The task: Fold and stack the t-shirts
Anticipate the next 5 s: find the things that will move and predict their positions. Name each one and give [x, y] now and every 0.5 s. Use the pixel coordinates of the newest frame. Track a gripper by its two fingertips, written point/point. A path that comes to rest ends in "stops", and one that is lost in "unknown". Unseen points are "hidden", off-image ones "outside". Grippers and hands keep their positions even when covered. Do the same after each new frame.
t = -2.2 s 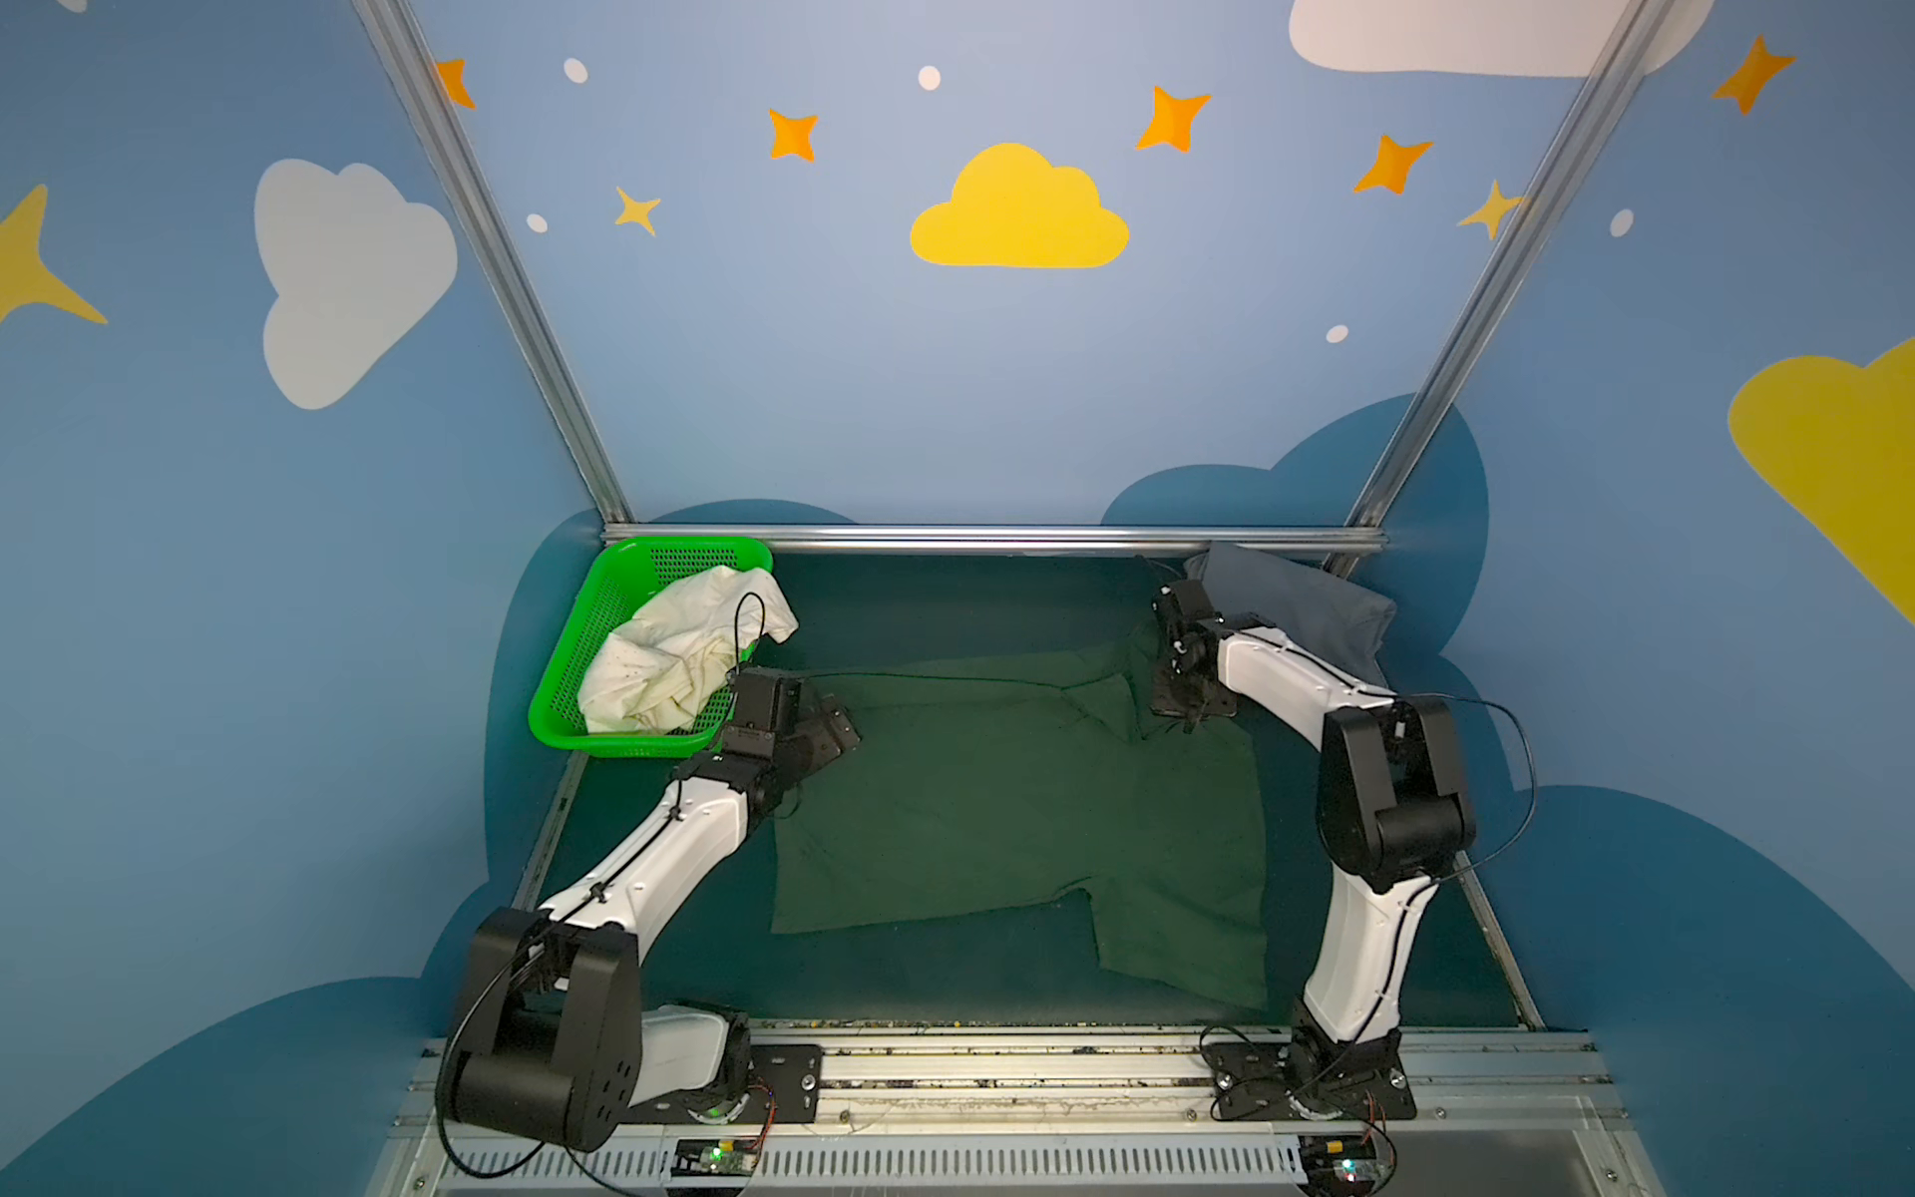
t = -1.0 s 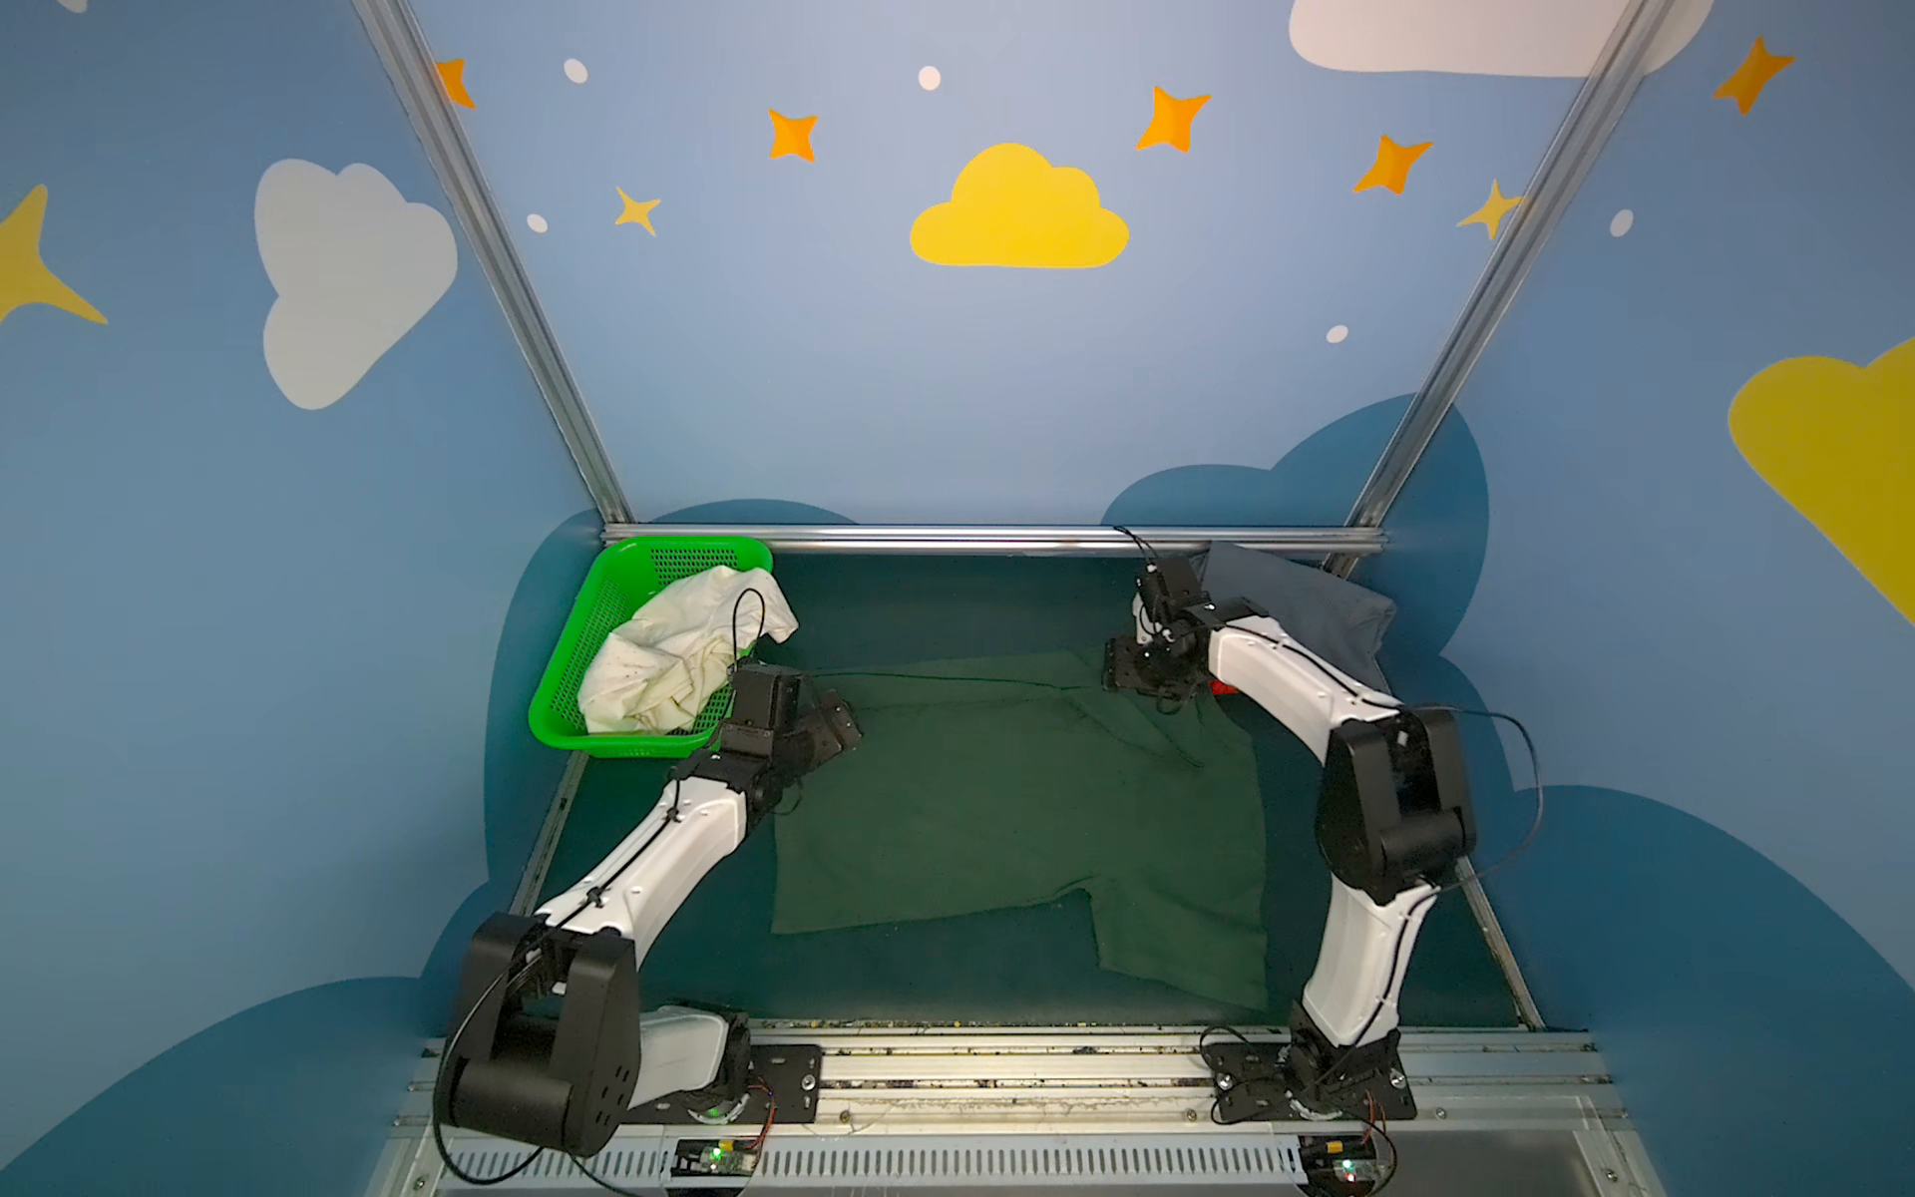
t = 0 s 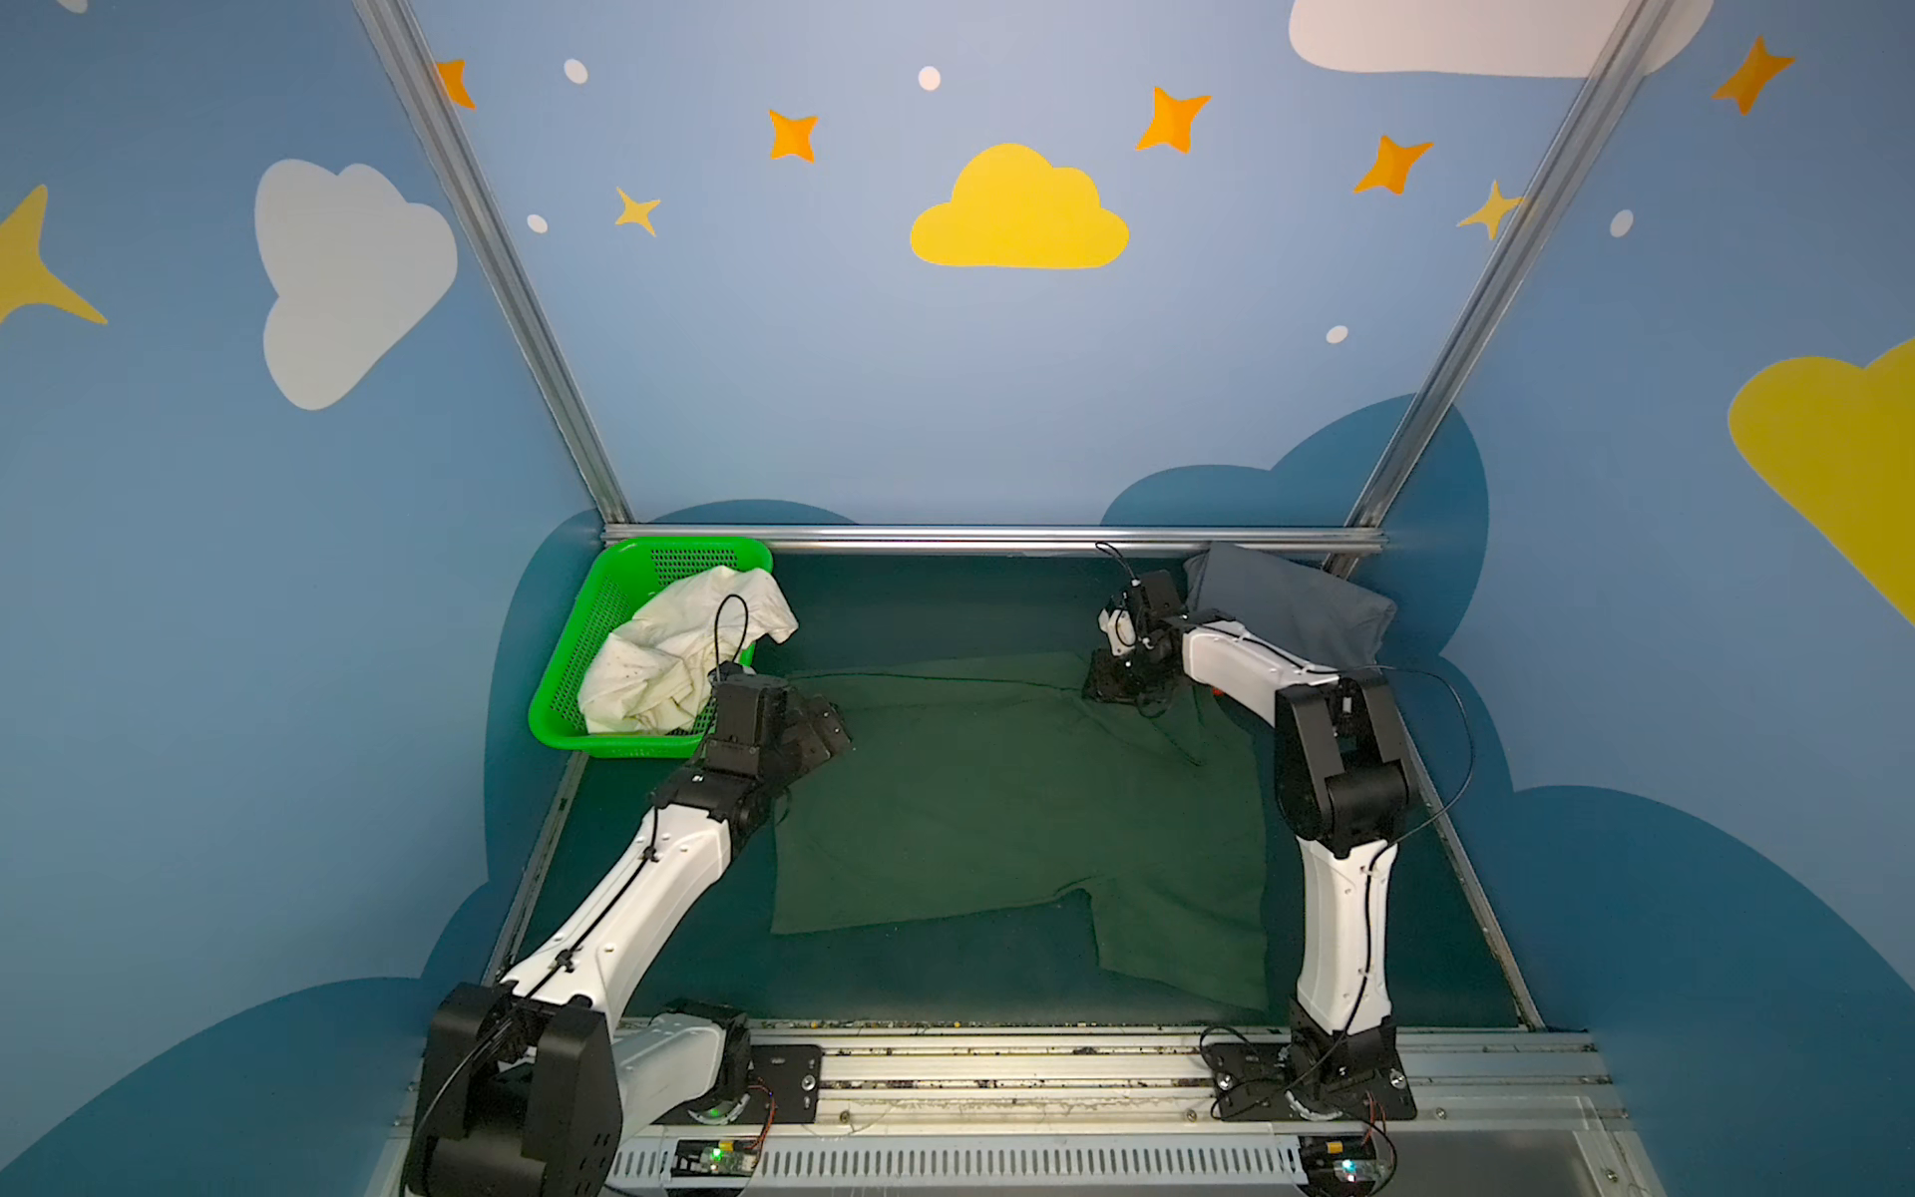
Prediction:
left gripper: [832, 703]/[850, 739] [835, 703]/[853, 739] [835, 703]/[853, 739] [832, 703]/[850, 739] [832, 703]/[850, 739] [832, 703]/[850, 739] [832, 706]/[850, 742] [833, 708]/[851, 742] [837, 702]/[854, 735] [848, 666]/[863, 699] [847, 657]/[861, 686]
right gripper: [1086, 694]/[1092, 658] [1083, 682]/[1086, 646] [1080, 691]/[1083, 655] [1082, 695]/[1084, 667] [1086, 697]/[1086, 682] [1089, 706]/[1089, 694] [1089, 718]/[1089, 706] [1092, 745]/[1092, 729] [1095, 760]/[1096, 738] [1095, 728]/[1100, 687] [1110, 701]/[1116, 658]

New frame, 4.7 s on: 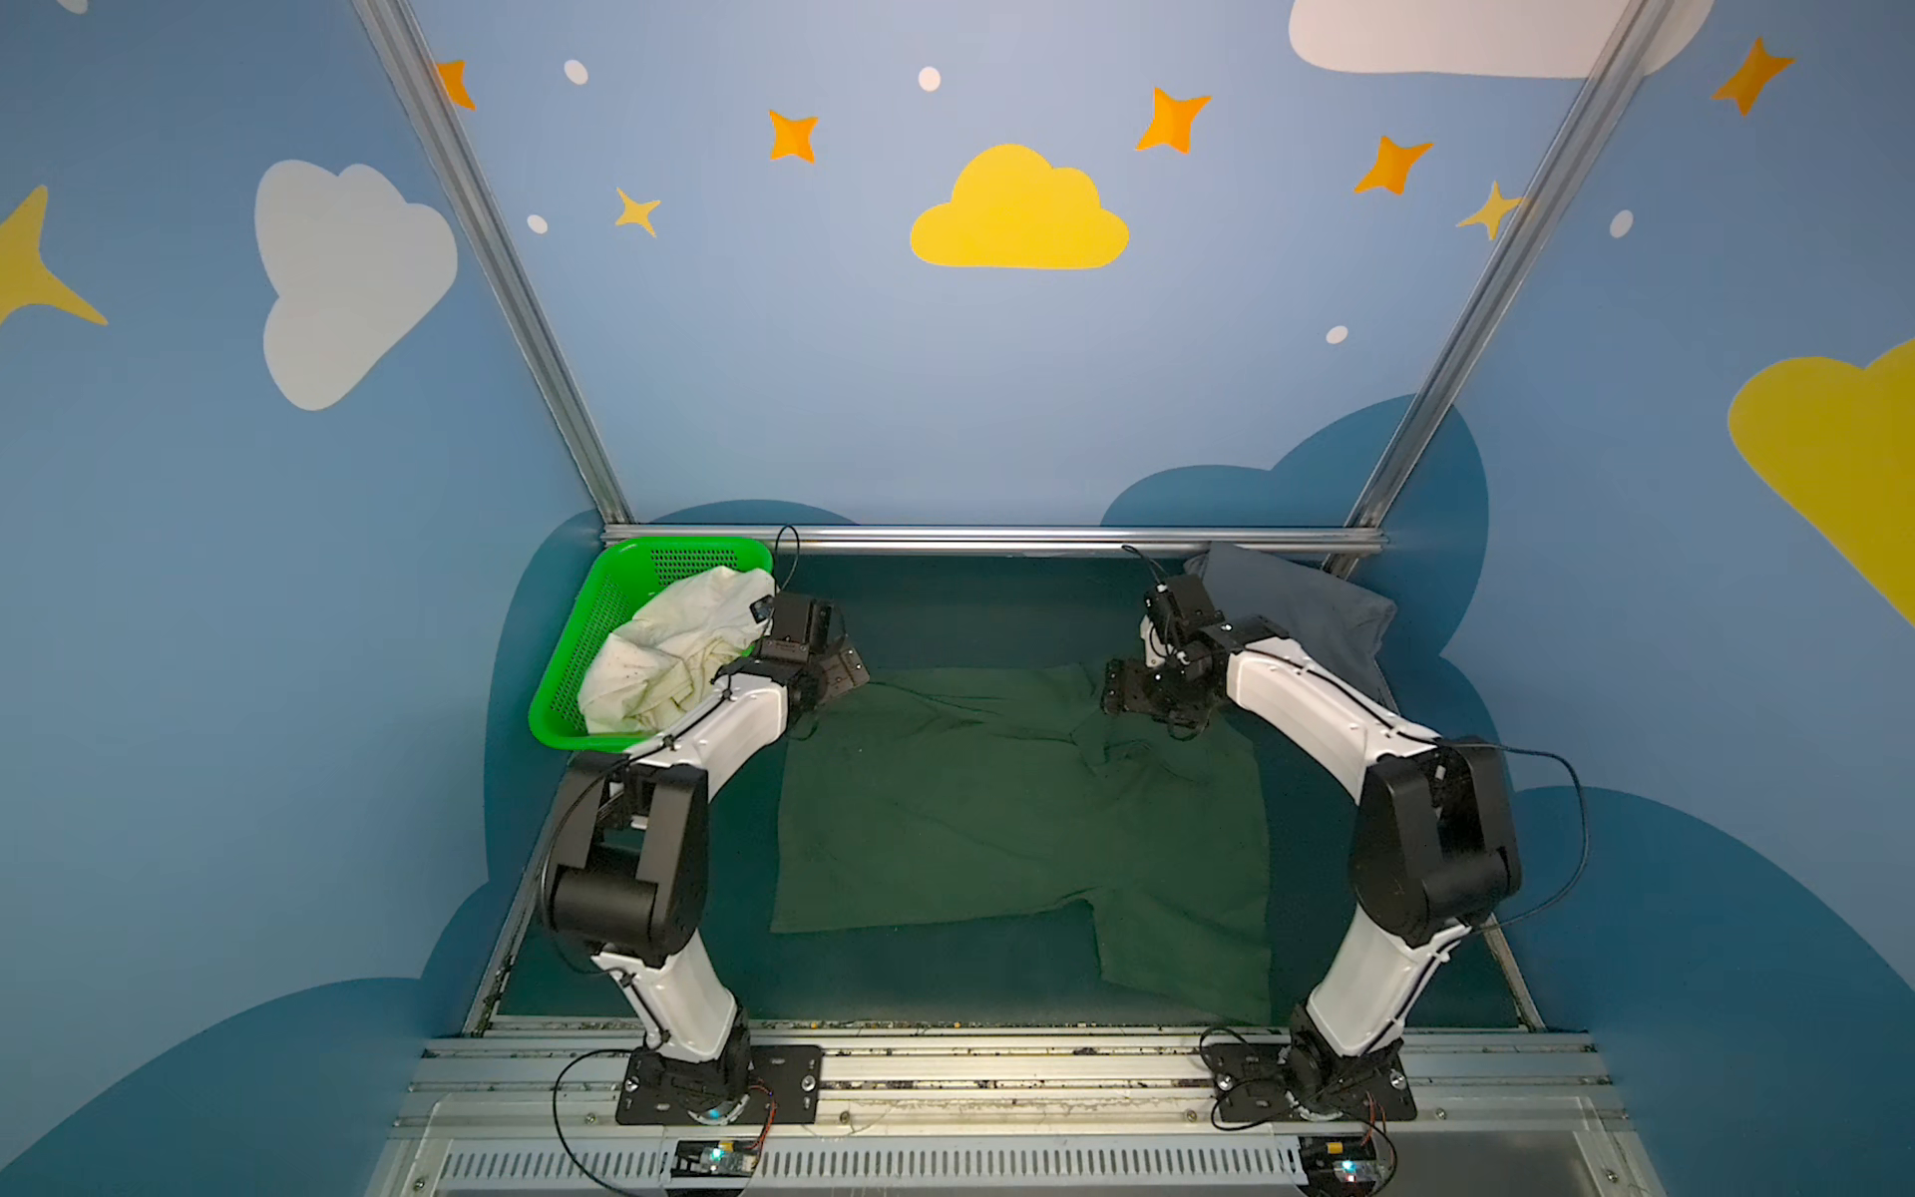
dark green t-shirt: [1035, 817] [1035, 817] [1035, 817] [1035, 820] [1015, 805] [998, 792] stops
left gripper: [853, 646]/[868, 679] [844, 664]/[856, 691] [844, 685]/[850, 697] [844, 718]/[850, 727] [830, 688]/[836, 697] [819, 664]/[825, 674] [821, 663]/[829, 679] [835, 667]/[850, 703] [808, 751]/[829, 787] [790, 811]/[811, 844] [789, 814]/[806, 841]
right gripper: [1104, 706]/[1110, 661] [1113, 697]/[1119, 655] [1110, 700]/[1116, 655] [1116, 703]/[1122, 658] [1118, 697]/[1124, 655] [1123, 690]/[1129, 651] [1141, 683]/[1148, 643] [1164, 694]/[1173, 649] [1176, 796]/[1200, 754] [1155, 901]/[1173, 847] [1150, 916]/[1165, 873]

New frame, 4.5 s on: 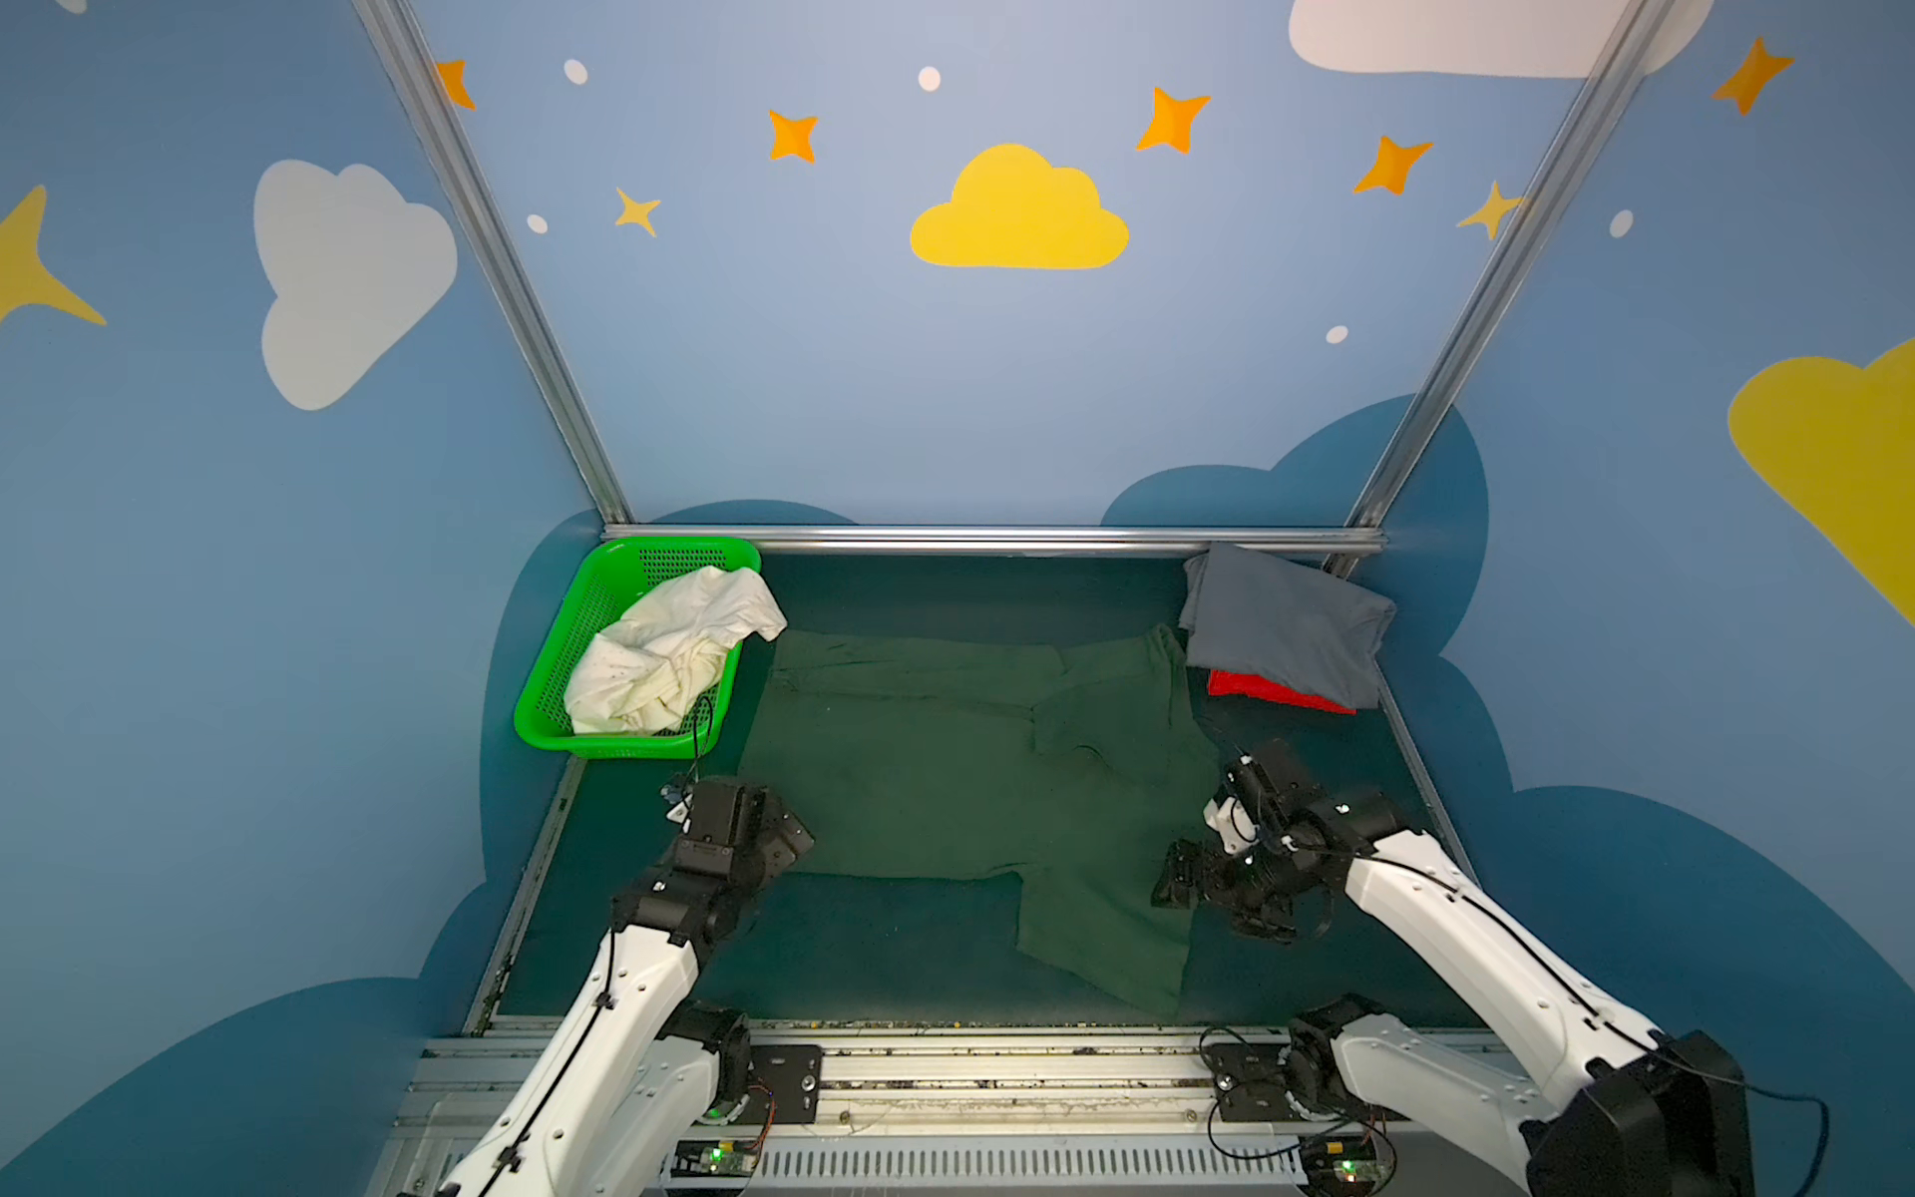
right gripper: [1155, 901]/[1173, 847] [1150, 916]/[1165, 873] [1145, 931]/[1157, 899] [1140, 946]/[1149, 925] [1143, 916]/[1149, 900] [1148, 880]/[1151, 867] [1157, 846]/[1164, 821] [1168, 910]/[1182, 863] [1163, 952]/[1173, 913] [1144, 907]/[1148, 888] [1140, 854]/[1144, 837]

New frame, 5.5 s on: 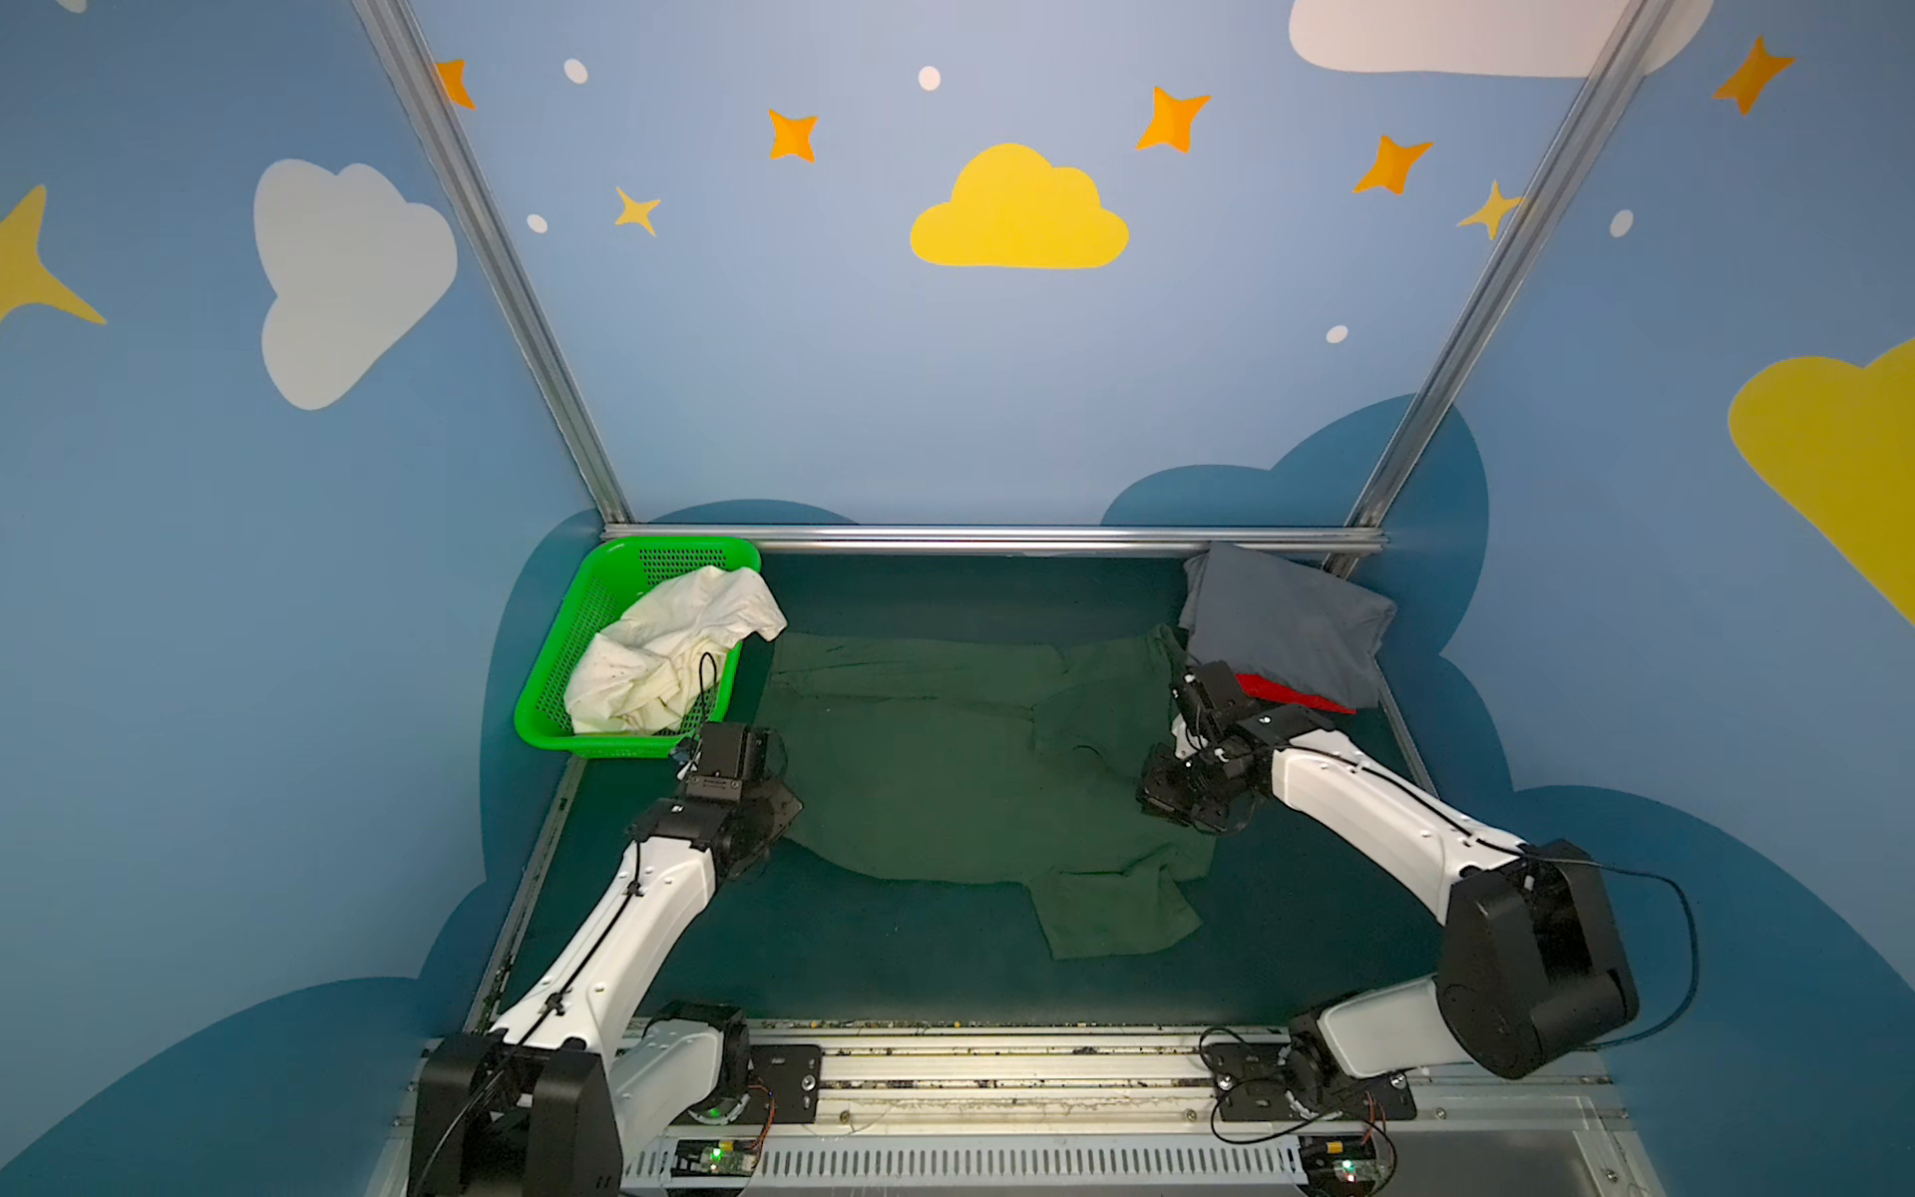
dark green t-shirt: [999, 775] [999, 777] [994, 774] [990, 761] [990, 747] [990, 737] [987, 730] stops
left gripper: [793, 799]/[799, 808] [793, 797]/[799, 806] [793, 796]/[799, 805] [793, 792]/[799, 801] [793, 784]/[799, 793] [794, 775]/[800, 784] [796, 766]/[802, 775] [798, 756]/[804, 765] [798, 745]/[804, 754] [798, 722]/[806, 734] [811, 681]/[828, 711]
right gripper: [1140, 802]/[1146, 784] [1136, 875]/[1150, 837] [1129, 909]/[1138, 884] [1132, 855]/[1135, 843] [1134, 798]/[1137, 786] [1130, 770]/[1133, 758] [1128, 751]/[1131, 739] [1126, 738]/[1129, 726] [1124, 727]/[1127, 715] [1120, 721]/[1125, 705] [1127, 704]/[1143, 671]

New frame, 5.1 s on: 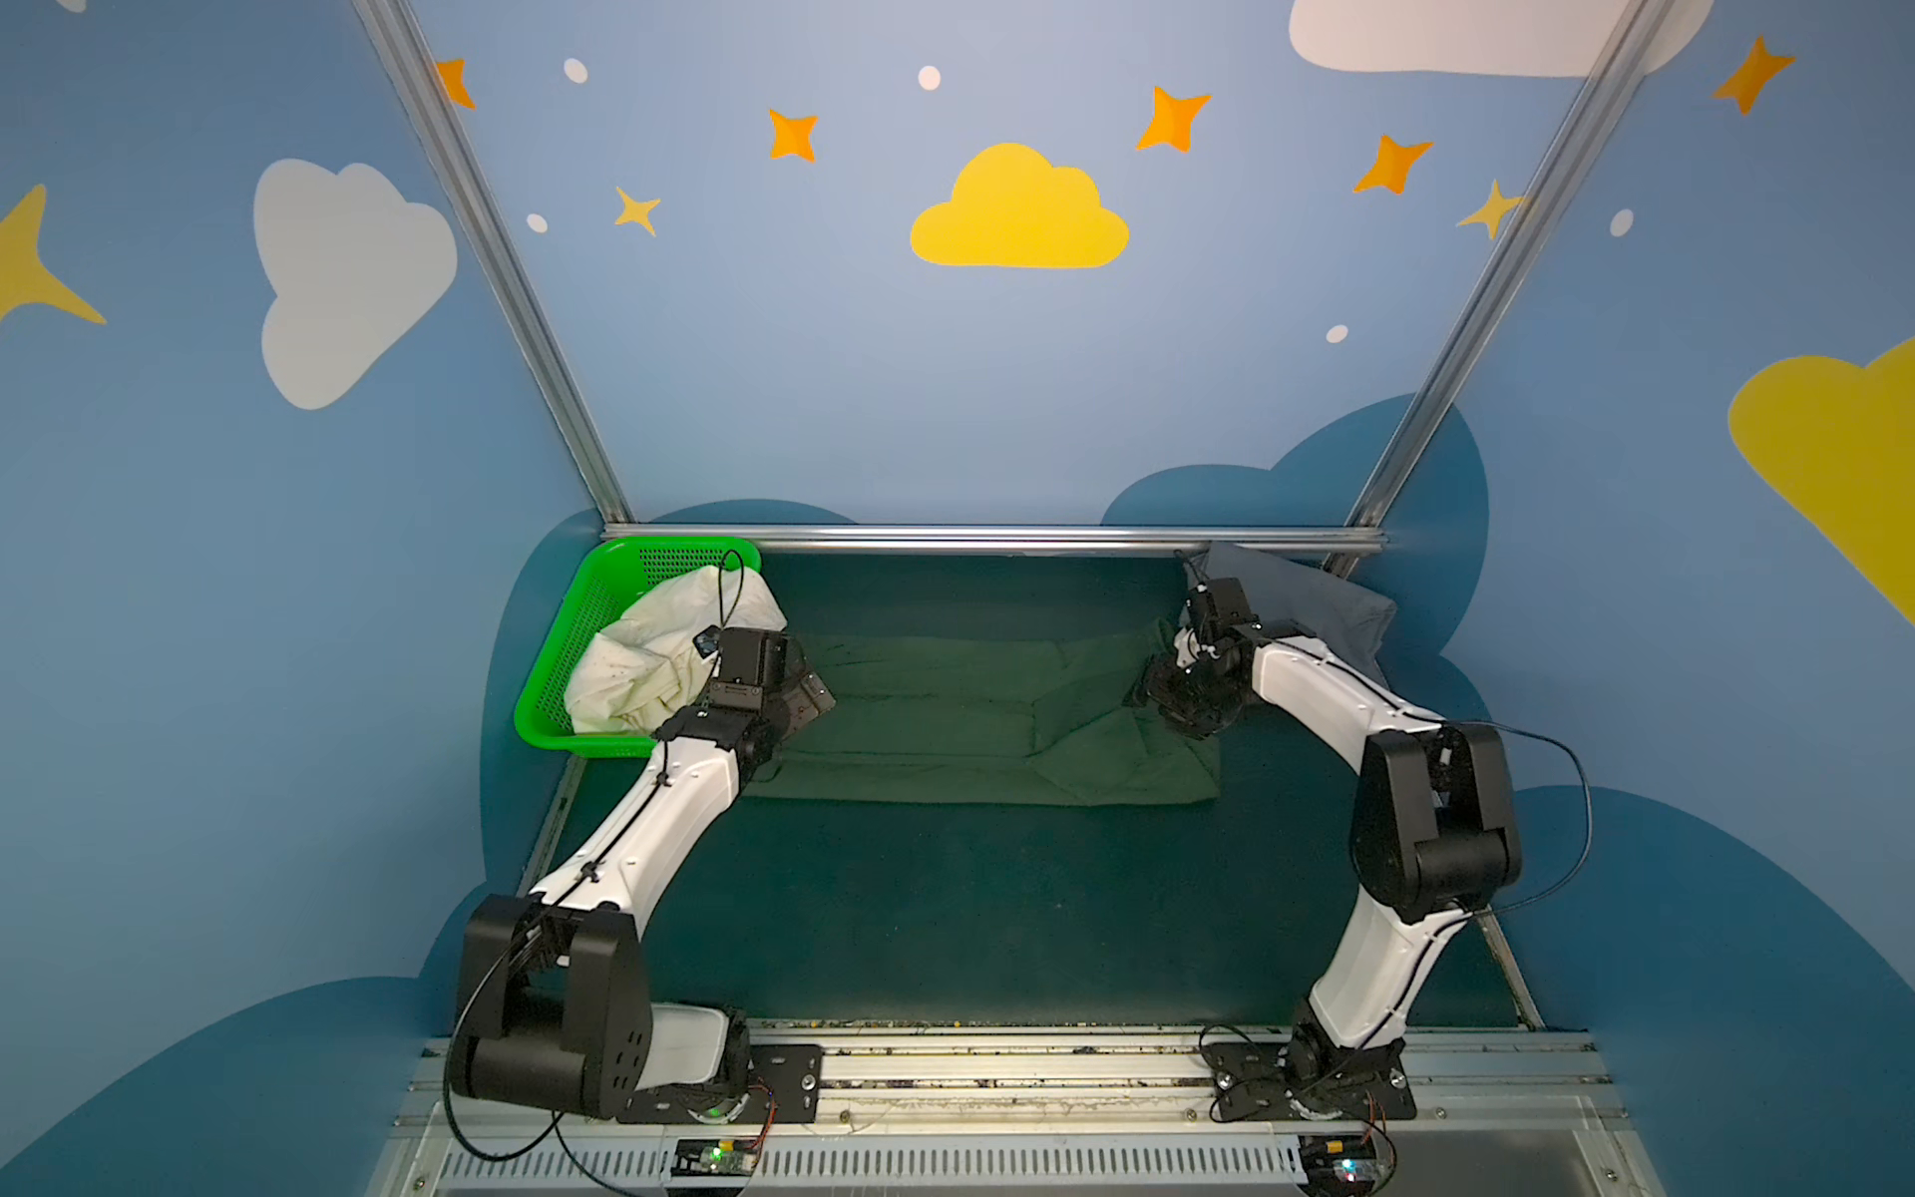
left gripper: [814, 673]/[832, 706] [821, 675]/[838, 708] [827, 677]/[844, 710] [829, 679]/[847, 712] [829, 680]/[847, 713] [829, 683]/[847, 715] [832, 684]/[850, 717] [834, 685]/[852, 718] [842, 687]/[858, 719] [854, 689]/[866, 722] [865, 691]/[875, 724]
right gripper: [1128, 700]/[1146, 664] [1098, 743]/[1111, 711] [1074, 773]/[1081, 746] [1068, 743]/[1071, 728] [1052, 690]/[1056, 670] [1037, 653]/[1049, 614] [1061, 669]/[1072, 630] [1086, 685]/[1095, 646] [1091, 695]/[1099, 657] [1085, 702]/[1091, 664] [1078, 708]/[1082, 672]

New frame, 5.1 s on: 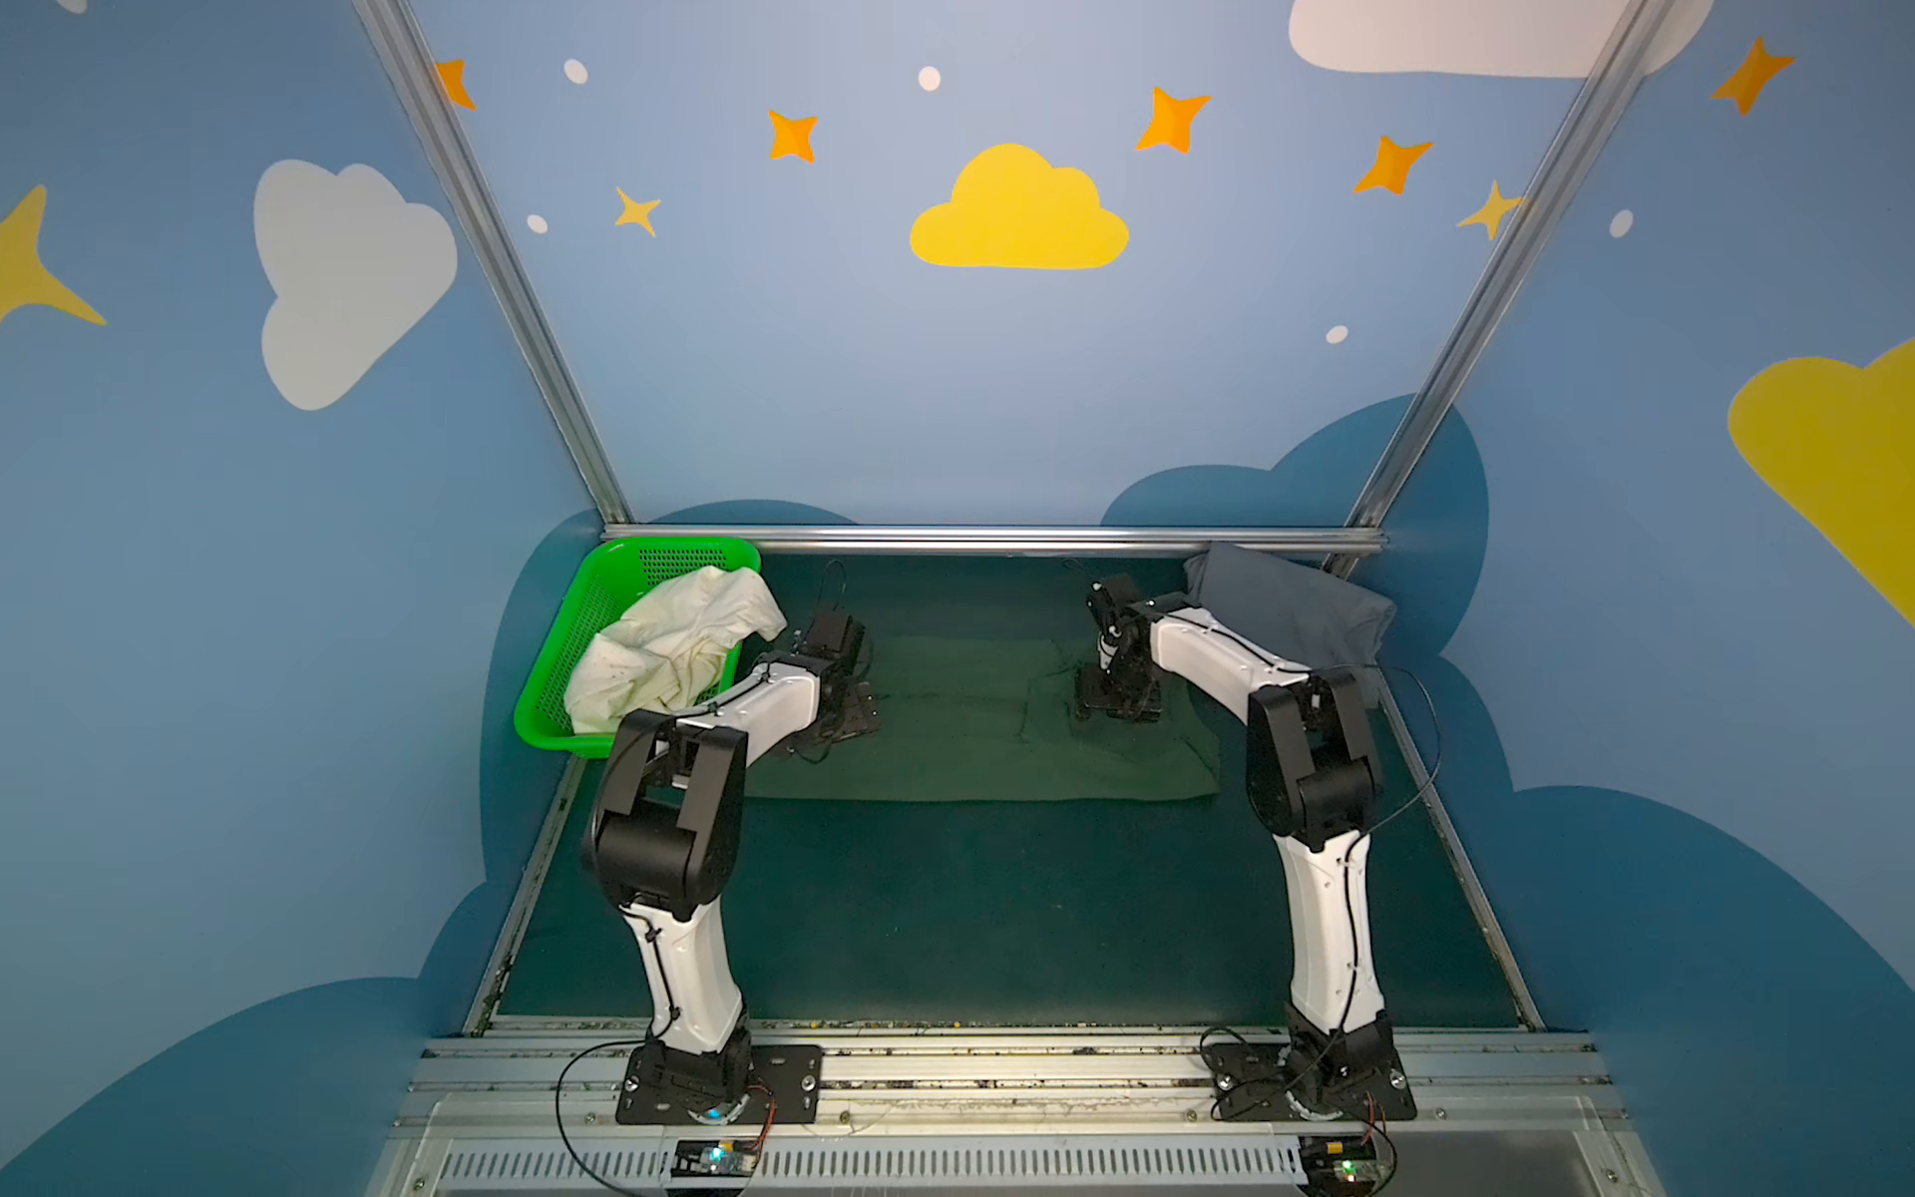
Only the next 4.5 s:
dark green t-shirt: [985, 718] [981, 712] [969, 718] [962, 725] [954, 731] stops
left gripper: [868, 691]/[877, 724] [859, 718]/[871, 751] [865, 748]/[877, 784] [865, 748]/[878, 784] [865, 748]/[879, 784] [862, 745]/[874, 781] [874, 745]/[886, 781] [892, 763]/[901, 796] [922, 776]/[931, 809] [925, 778]/[934, 814]
right gripper: [1077, 709]/[1080, 673] [1065, 694]/[1068, 655] [1056, 688]/[1059, 649] [1071, 686]/[1075, 647] [1086, 684]/[1091, 645] [1092, 697]/[1098, 658] [1071, 676]/[1080, 637] [1056, 652]/[1071, 613] stops

